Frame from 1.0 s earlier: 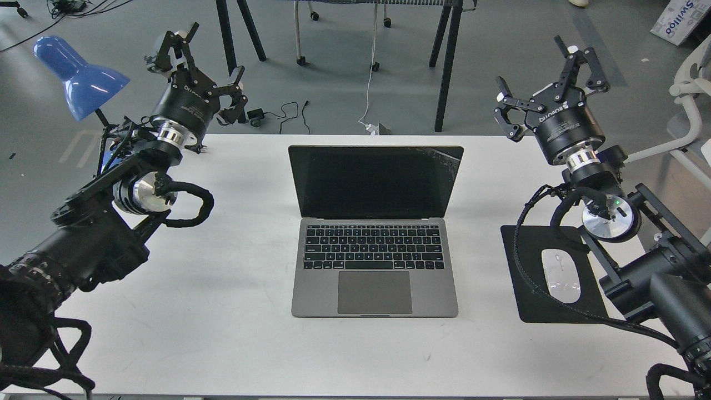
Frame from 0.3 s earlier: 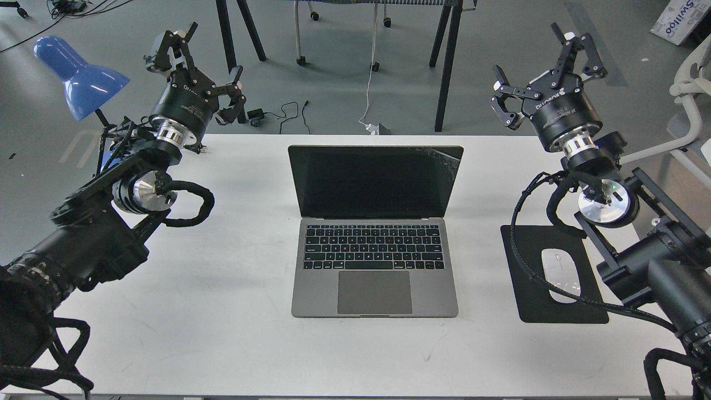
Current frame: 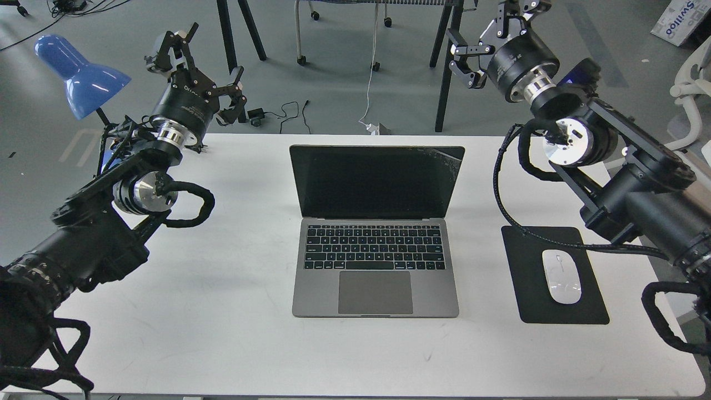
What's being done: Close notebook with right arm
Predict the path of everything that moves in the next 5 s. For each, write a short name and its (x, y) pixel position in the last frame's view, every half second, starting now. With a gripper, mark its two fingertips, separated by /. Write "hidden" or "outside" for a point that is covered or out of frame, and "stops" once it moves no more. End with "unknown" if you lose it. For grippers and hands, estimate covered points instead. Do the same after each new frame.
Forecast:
grey laptop: (377, 231) (375, 231) (375, 231) (375, 235) (375, 239) (375, 250) (375, 258) (374, 266) stops
robot's right gripper: outside/(447, 28) (437, 5)/(425, 57) (419, 46)/(418, 93) (410, 60)/(413, 105) (418, 79)/(425, 122) (422, 105)/(430, 148) (416, 145)/(425, 187) (416, 187)/(430, 227) (421, 233)/(437, 273) (429, 251)/(445, 290) (432, 257)/(448, 296)

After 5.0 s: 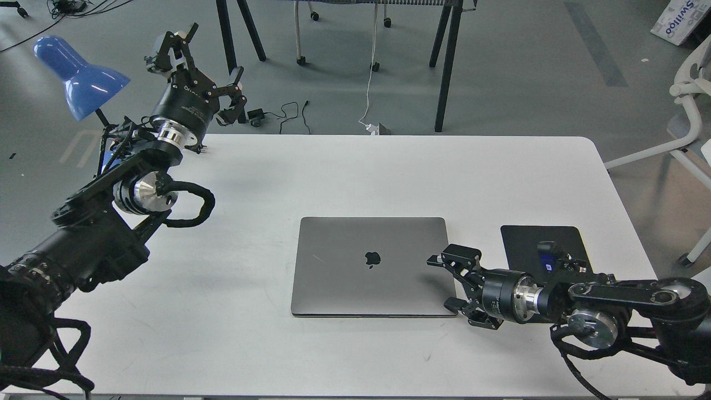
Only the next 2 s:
robot's right gripper: (432, 257)/(448, 296) (425, 216)/(436, 256) (516, 20)/(491, 72) (519, 4)/(478, 54) (529, 12)/(478, 53)

